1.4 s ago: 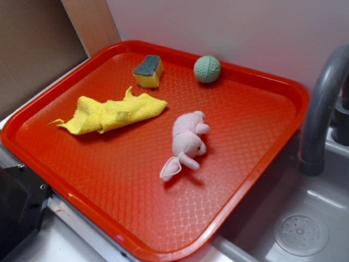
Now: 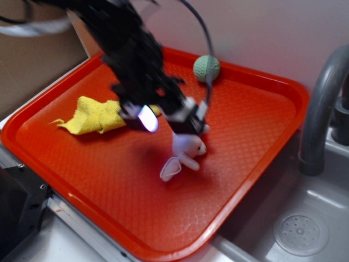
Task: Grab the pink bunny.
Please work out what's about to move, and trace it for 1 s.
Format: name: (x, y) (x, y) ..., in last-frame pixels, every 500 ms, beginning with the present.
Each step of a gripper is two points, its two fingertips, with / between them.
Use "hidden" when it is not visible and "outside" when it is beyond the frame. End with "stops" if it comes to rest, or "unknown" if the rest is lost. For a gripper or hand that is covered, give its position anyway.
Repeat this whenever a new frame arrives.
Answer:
pink plush bunny: (187, 142) (201, 125) (135, 93)
black robot gripper: (151, 130)/(198, 133) (183, 136)/(216, 144) (121, 107)/(146, 118)

